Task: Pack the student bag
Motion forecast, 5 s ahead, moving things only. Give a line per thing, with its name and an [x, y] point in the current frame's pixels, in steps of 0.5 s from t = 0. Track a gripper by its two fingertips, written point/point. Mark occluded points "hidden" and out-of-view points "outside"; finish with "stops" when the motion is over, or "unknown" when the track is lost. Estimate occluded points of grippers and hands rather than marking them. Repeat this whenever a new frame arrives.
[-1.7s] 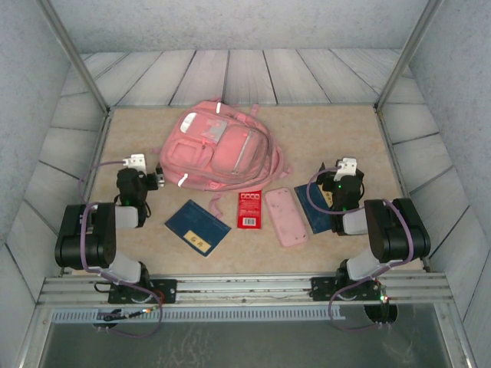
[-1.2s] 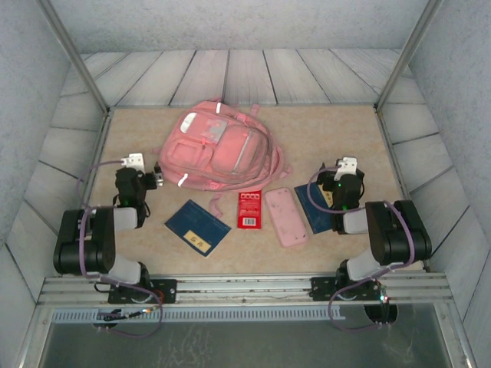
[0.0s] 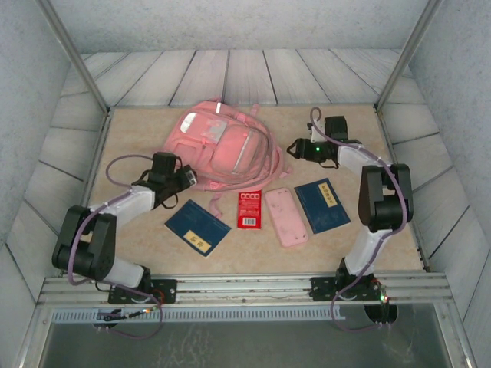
pink backpack: [221, 148] [222, 146] [232, 147] [236, 159] [237, 162] [237, 163] [238, 163] [239, 163] [243, 159] [234, 155] [235, 152]
robot's left gripper: [180, 182]/[197, 173] [186, 182]/[196, 176] [190, 166]/[190, 166] [194, 147]/[194, 146] [177, 158]/[189, 153] [199, 204]/[211, 199] [211, 207]/[222, 201] [214, 203]/[217, 202] [197, 166]/[198, 166] [189, 146]/[190, 146] [172, 137]/[185, 132]
robot's right gripper: [291, 148]/[305, 150] [281, 158]/[287, 160] [279, 166]/[280, 166] [244, 202]/[248, 203] [264, 173]/[280, 172] [288, 145]/[307, 148] [281, 154]/[294, 157] [283, 158]/[287, 159] [281, 168]/[283, 169] [251, 190]/[261, 193] [290, 156]/[309, 159]

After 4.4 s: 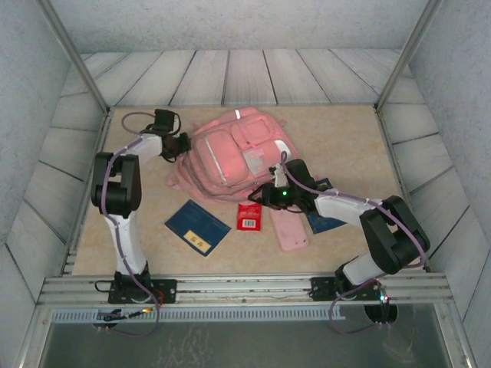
robot's left gripper: [190, 147]/[190, 147] [176, 136]/[187, 132] [184, 167]/[198, 165] [223, 189]/[236, 193] [249, 181]/[261, 187] [256, 183]/[266, 189] [255, 185]/[264, 189] [257, 185]/[260, 187] [250, 183]/[251, 183] [230, 189]/[231, 189] [252, 176]/[253, 176]
robot's right gripper: [252, 193]/[260, 196] [281, 161]/[299, 163] [294, 159]/[308, 163] [288, 173]/[300, 179] [285, 165]/[294, 172] [285, 168]/[286, 170] [284, 167]/[285, 168] [284, 166]/[285, 168] [289, 158]/[291, 159] [306, 146]/[310, 151] [294, 167]/[304, 176]

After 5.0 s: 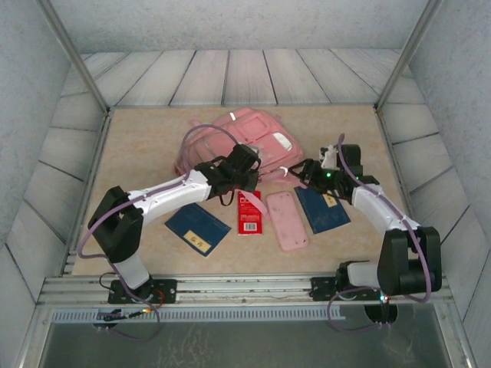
pink backpack: [239, 149] [243, 147] [245, 148] [248, 149] [238, 158] [238, 165] [239, 165] [233, 163] [227, 161] stops
robot's left gripper: [252, 176]/[253, 176] [262, 171]/[263, 171] [259, 175]/[260, 175] [209, 177]/[211, 177] [216, 183]/[217, 183] [260, 183]/[261, 183] [268, 182]/[269, 182] [270, 185]/[271, 186] [238, 191]/[239, 191] [213, 192]/[214, 192] [244, 190]/[245, 190]
robot's right gripper: [293, 167]/[304, 176] [286, 165]/[293, 176] [281, 163]/[281, 165] [291, 149]/[291, 150] [282, 148]/[282, 148] [280, 152]/[291, 160] [284, 174]/[295, 182] [277, 178]/[283, 182] [276, 173]/[276, 174] [274, 158]/[275, 158] [282, 150]/[292, 156]

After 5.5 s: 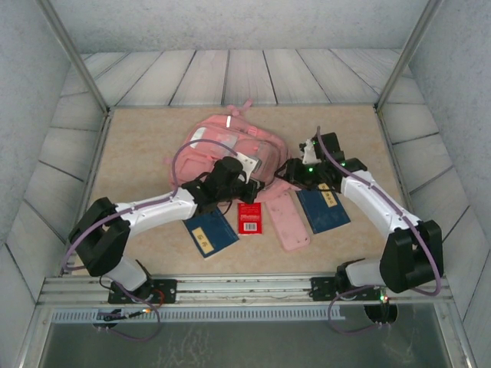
pink backpack: [229, 157] [229, 157] [225, 154] [212, 151] [208, 152] stops
robot's left gripper: [264, 184]/[265, 185] [265, 185]/[266, 185] [233, 186]/[234, 186] [187, 185]/[188, 185] [200, 186]/[201, 186] [188, 200]/[204, 197] [184, 237]/[195, 232] [193, 234]/[198, 232] [195, 233]/[198, 231] [199, 230]/[201, 229] [200, 230]/[204, 228]
robot's right gripper: [280, 170]/[292, 176] [274, 179]/[278, 182] [271, 172]/[272, 173] [265, 163]/[266, 164] [265, 156]/[266, 156] [264, 168]/[276, 169] [235, 205]/[246, 203] [228, 213]/[238, 212] [221, 214]/[231, 214] [219, 214]/[224, 215] [221, 209]/[223, 210]

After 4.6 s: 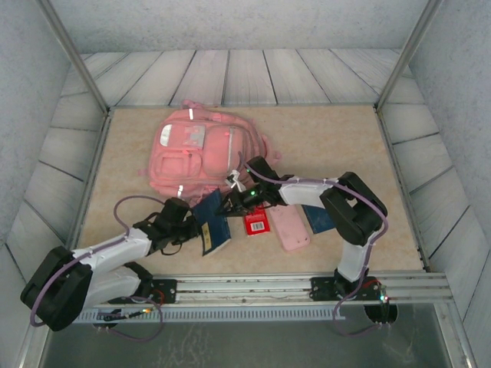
blue notebook with yellow label: [210, 222] [214, 222] [225, 221] [236, 221] [235, 225] [239, 223] [243, 211] [249, 187] [249, 181] [252, 178] [291, 158]
robot's left gripper: [200, 229]/[202, 228] [199, 231]/[204, 228] [198, 199]/[215, 200] [216, 185]/[229, 200] [226, 195]/[231, 209] [229, 201]/[229, 203] [231, 192]/[232, 194] [227, 168]/[228, 168] [224, 161]/[225, 161] [225, 161]/[227, 161] [220, 162]/[227, 161]
robot's right gripper: [217, 210]/[221, 212] [223, 209]/[225, 210] [237, 205]/[239, 204] [244, 207]/[245, 206] [244, 211]/[245, 210] [248, 208]/[249, 207] [261, 193]/[274, 181] [269, 178]/[282, 168] [270, 174]/[273, 170] [272, 172]/[273, 171] [309, 149]/[311, 149]

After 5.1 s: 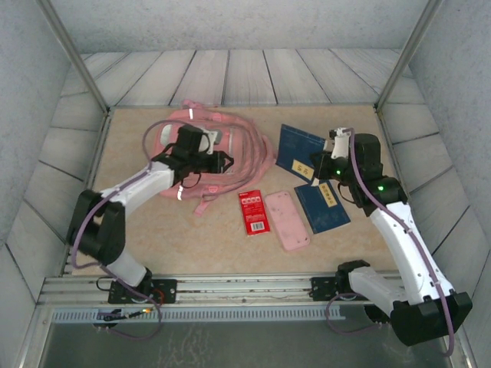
blue notebook with yellow label: [300, 153] [315, 165] [314, 169] [313, 170] [312, 171] [310, 172] [309, 172] [309, 172] [309, 173] [305, 174] [286, 177]
robot's left gripper: [227, 161]/[234, 161] [258, 153]/[265, 153] [260, 159]/[264, 160] [260, 160]/[263, 160] [256, 161]/[259, 161] [253, 156]/[256, 157] [258, 158]/[262, 159] [258, 161]/[259, 162] [257, 162]/[257, 162] [257, 154]/[257, 154] [251, 131]/[251, 131]
robot's right gripper: [316, 152]/[318, 152] [327, 163]/[329, 163] [327, 167]/[328, 167] [326, 168]/[328, 168] [324, 169]/[326, 169] [323, 169]/[325, 169] [321, 169]/[323, 169] [321, 169]/[323, 169] [321, 170]/[323, 170] [320, 170]/[322, 171] [302, 172]/[303, 172]

